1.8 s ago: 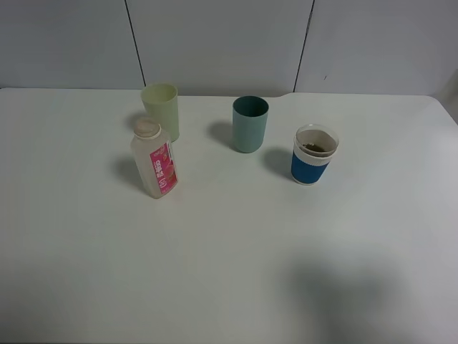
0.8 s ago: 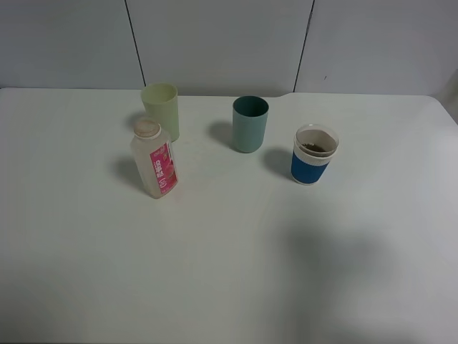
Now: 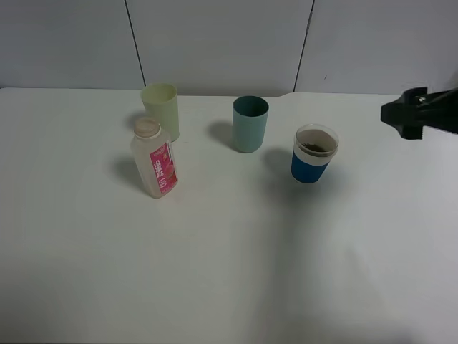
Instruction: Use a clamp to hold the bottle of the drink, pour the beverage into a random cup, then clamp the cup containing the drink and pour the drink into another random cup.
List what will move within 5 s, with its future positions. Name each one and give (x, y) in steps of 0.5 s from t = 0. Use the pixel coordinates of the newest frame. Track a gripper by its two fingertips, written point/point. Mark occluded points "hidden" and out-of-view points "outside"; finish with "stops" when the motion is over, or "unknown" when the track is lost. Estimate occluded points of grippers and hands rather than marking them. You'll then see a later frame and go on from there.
black robot gripper: (381, 115)/(383, 110) (354, 134)/(356, 129) (327, 153)/(329, 147) (311, 169)/(314, 165) (305, 171)/(308, 166) (301, 160)/(309, 156) (294, 157)/(325, 152) (290, 170)/(332, 160) (290, 169)/(331, 160) (291, 165)/(329, 158) (293, 162)/(329, 155)

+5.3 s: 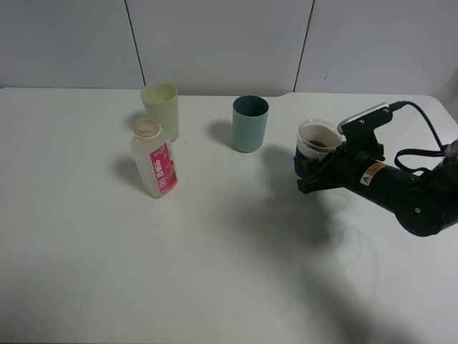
clear cup with blue and white sleeve: (316, 150) (329, 120) (313, 89) (312, 79) (305, 70) (285, 65) (275, 66) (274, 65) (274, 63) (276, 61) (276, 59)
black robot gripper: (295, 160)/(331, 153) (305, 128)/(341, 124) (293, 93)/(326, 90) (294, 82)/(326, 79) (287, 72)/(321, 70) (268, 70)/(302, 65) (260, 76)/(290, 61) (263, 79)/(290, 58) (266, 79)/(289, 54) (269, 79)/(289, 49) (272, 78)/(289, 47)

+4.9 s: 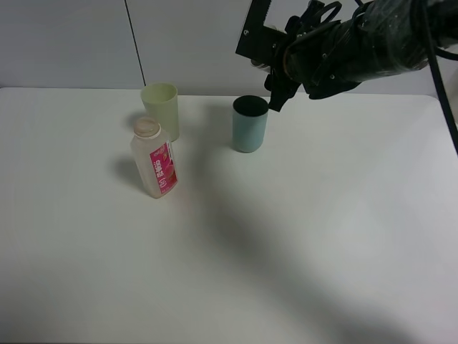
black robot gripper: (271, 78)/(289, 47) (273, 77)/(288, 44) (275, 77)/(288, 43) (276, 77)/(287, 42) (276, 77)/(287, 42) (278, 76)/(287, 41) (279, 76)/(285, 39) (281, 75)/(284, 38) (282, 74)/(281, 38) (284, 74)/(280, 37) (286, 73)/(278, 37)

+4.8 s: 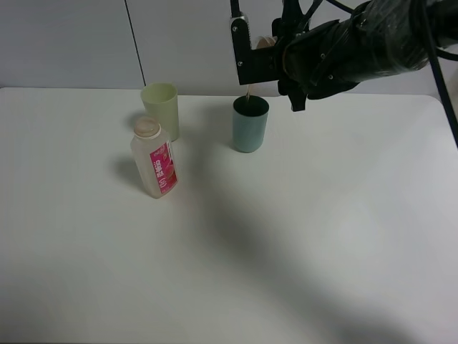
clear cup with blue and white sleeve: (278, 56) (278, 56) (278, 56) (278, 56) (282, 60) (282, 53) (232, 61) (218, 88) (222, 123) (233, 147) (236, 154)
black robot gripper: (285, 73)/(279, 37) (288, 72)/(277, 37) (292, 68)/(273, 38) (288, 71)/(277, 37) (273, 73)/(294, 54) (263, 58)/(299, 54) (213, 63)/(250, 61) (200, 100)/(237, 94) (205, 141)/(239, 130) (216, 163)/(249, 153) (219, 167)/(252, 158)

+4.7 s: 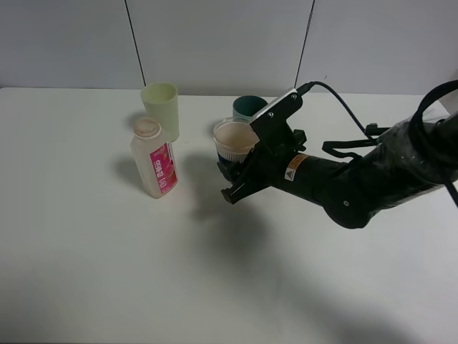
clear cup with blue and white sleeve: (235, 150) (237, 156) (239, 161) (239, 164) stops
black robot gripper: (218, 165)/(251, 156) (219, 169)/(253, 160) (221, 173)/(254, 165) (219, 178)/(257, 170) (216, 180)/(260, 169) (215, 168)/(260, 158) outside outside outside outside outside

